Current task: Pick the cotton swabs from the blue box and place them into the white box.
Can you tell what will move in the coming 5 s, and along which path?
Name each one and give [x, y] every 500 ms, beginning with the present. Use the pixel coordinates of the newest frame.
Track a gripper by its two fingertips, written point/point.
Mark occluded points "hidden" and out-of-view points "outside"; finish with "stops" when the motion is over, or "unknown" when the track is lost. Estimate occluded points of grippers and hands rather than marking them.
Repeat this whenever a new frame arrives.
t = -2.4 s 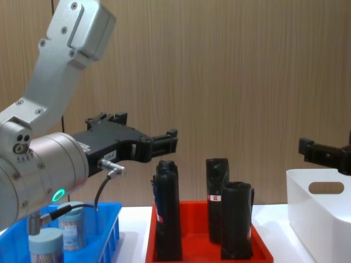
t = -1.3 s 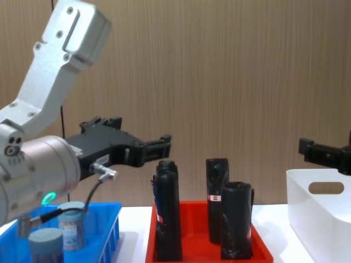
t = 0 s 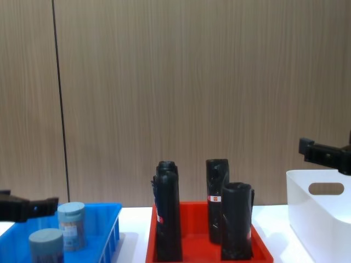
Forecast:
clear jar with light blue lid: [47, 253] [47, 253] [47, 253] [48, 253] [47, 253] [48, 243] [49, 227] [51, 211] [61, 196] [73, 185] [85, 190]
left gripper: [55, 204]/[8, 196] [53, 221]/[14, 214] [54, 236]/[25, 230] [63, 241]/[38, 236] [62, 246]/[49, 239] [60, 238]/[54, 230] [59, 221]/[53, 213] [59, 204]/[53, 196] [66, 189]/[60, 179] [74, 178]/[69, 166] [80, 183]/[77, 168]

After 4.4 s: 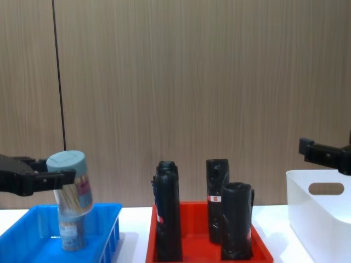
clear jar with light blue lid: [70, 184] [82, 189] [94, 194] [102, 198] [105, 194] [107, 192] stops
left gripper: [73, 177]/[67, 165] [79, 182]/[75, 168] [84, 187]/[84, 170] [85, 192]/[91, 172] [87, 188]/[93, 167] [89, 186]/[94, 165] stops
right gripper: [302, 146]/[350, 138] [302, 146]/[350, 138] [302, 146]/[350, 138] [302, 146]/[350, 138] [302, 145]/[350, 137] [296, 147]/[343, 133] [282, 155]/[320, 137] [261, 170]/[290, 147] [226, 189]/[249, 162] [186, 202]/[211, 173] [159, 208]/[186, 180]

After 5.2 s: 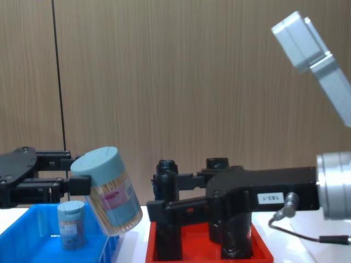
clear jar with light blue lid: [107, 191] [107, 191] [107, 191] [107, 191] [107, 190] [126, 181] [156, 168] [187, 154] [250, 123] [301, 116] [337, 129]
left gripper: [89, 185]/[94, 164] [89, 185]/[94, 164] [89, 185]/[94, 164] [89, 185]/[94, 164] [89, 185]/[94, 164] [88, 186]/[93, 163] [86, 188]/[92, 161] [85, 191]/[90, 159] stops
right gripper: [150, 211]/[177, 182] [124, 218]/[155, 187] [101, 222]/[136, 189] [95, 220]/[128, 188] [93, 218]/[117, 192] [112, 208]/[130, 187] [144, 191]/[160, 173] [176, 175]/[190, 160] [237, 141]/[255, 130] [286, 133]/[306, 124] [323, 144]/[344, 137]

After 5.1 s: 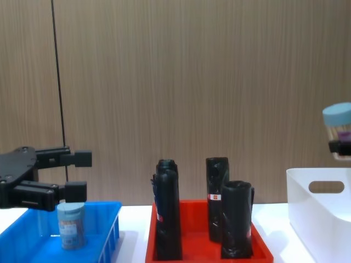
clear jar with light blue lid: [344, 131] [349, 149] hidden hidden hidden hidden hidden hidden hidden hidden hidden
left gripper: [84, 191]/[90, 159] [84, 191]/[90, 159] [85, 191]/[90, 159] [93, 191]/[95, 159] [123, 188]/[112, 159] [148, 184]/[126, 157] [161, 177]/[132, 152] [171, 170]/[136, 146] [178, 160]/[137, 139] [178, 147]/[132, 129] [175, 138]/[126, 120]
right gripper: [331, 146]/[350, 139] [335, 163]/[350, 155] [334, 168]/[350, 155] [331, 169]/[350, 156] [319, 170]/[350, 155] [308, 167]/[346, 152] [305, 160]/[347, 147] [303, 151]/[349, 141] [302, 146]/[350, 138] stops

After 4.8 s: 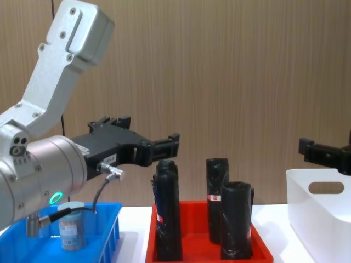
black garbage bag roll: [237, 230] [237, 230] [237, 230] [237, 230] [237, 230] [237, 230] [237, 230] [234, 229] [235, 229] [237, 224] [247, 194]
right gripper: [302, 146]/[350, 138] [302, 146]/[350, 138] [301, 146]/[350, 138] [289, 155]/[335, 145] [271, 171]/[310, 161] [252, 187]/[284, 176] [234, 203]/[259, 192] [221, 207]/[244, 196] [219, 209]/[234, 199] [223, 201]/[233, 193] [233, 168]/[244, 162]

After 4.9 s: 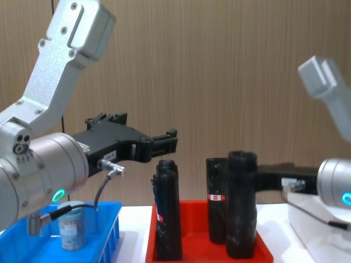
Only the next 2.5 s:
black garbage bag roll: [242, 204] [268, 153] [306, 123] [335, 131] [344, 170] [350, 202]
right gripper: [228, 179]/[238, 172] [254, 125]/[269, 122] [292, 95]/[309, 92] [322, 105]/[339, 102] [327, 123]/[346, 120] [331, 137]/[350, 134]

